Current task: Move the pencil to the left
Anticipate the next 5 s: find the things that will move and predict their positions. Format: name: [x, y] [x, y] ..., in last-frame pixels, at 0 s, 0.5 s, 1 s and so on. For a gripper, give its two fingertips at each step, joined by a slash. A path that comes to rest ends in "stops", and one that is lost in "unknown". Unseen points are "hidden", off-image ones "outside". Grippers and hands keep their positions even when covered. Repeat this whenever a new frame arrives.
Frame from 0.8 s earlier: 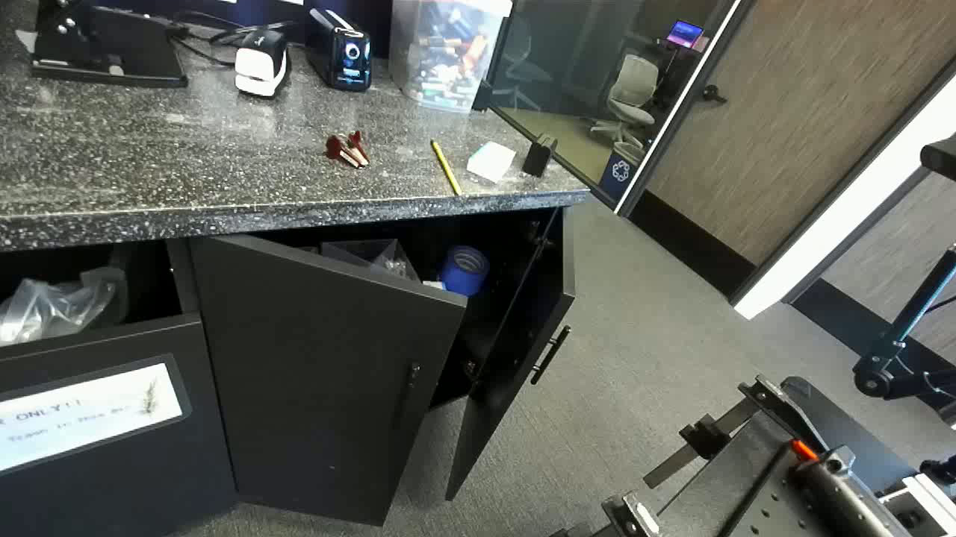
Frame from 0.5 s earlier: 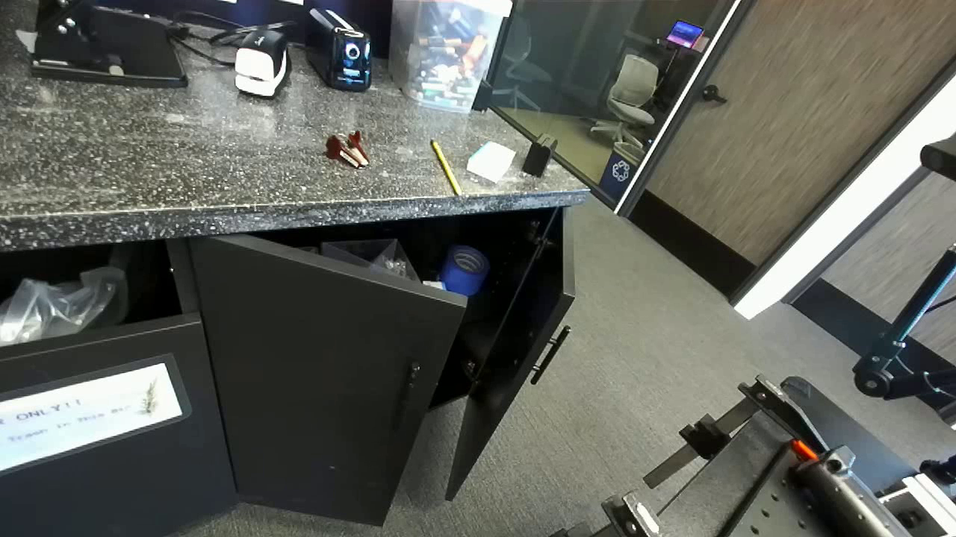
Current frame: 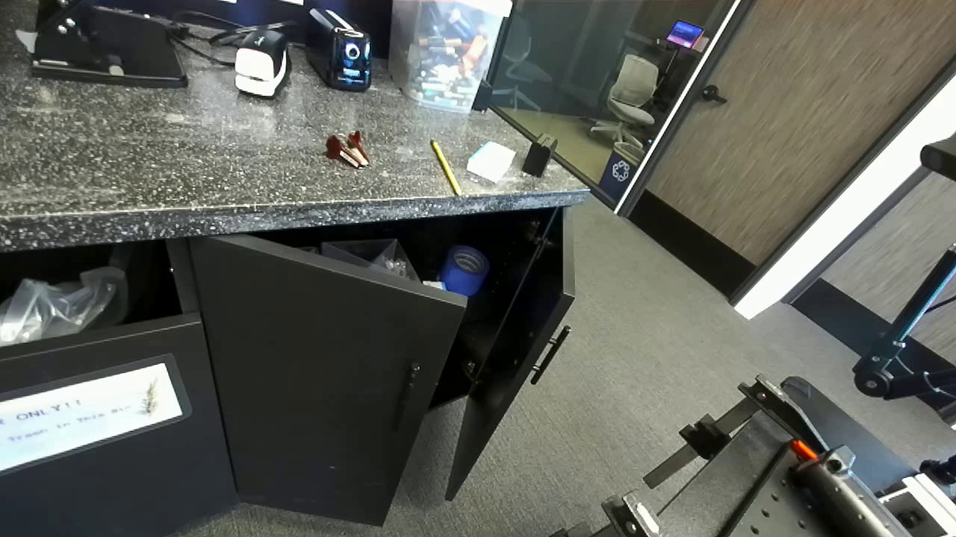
gripper: outside outside [668, 99]/[609, 83] [573, 139]/[518, 140] [523, 153]/[470, 158] [496, 156]/[442, 158] [493, 180]/[439, 182] [491, 193]/[449, 193] [477, 193]/[465, 193] [457, 167]/[447, 167] [378, 25]/[365, 22]

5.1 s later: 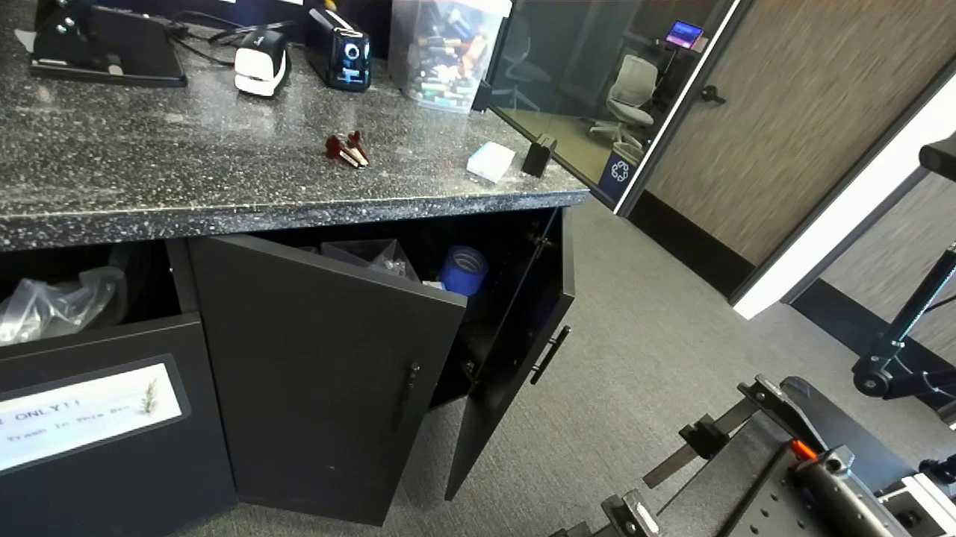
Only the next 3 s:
yellow pencil: hidden [219, 60] [249, 151] [284, 166] [318, 180] [338, 186] [339, 186]
gripper: [339, 8]/[324, 6] [276, 100]/[261, 100] [294, 179]/[280, 182] [325, 200]/[311, 202] [344, 213]/[331, 214] [363, 217]/[332, 221] [367, 178]/[289, 179]

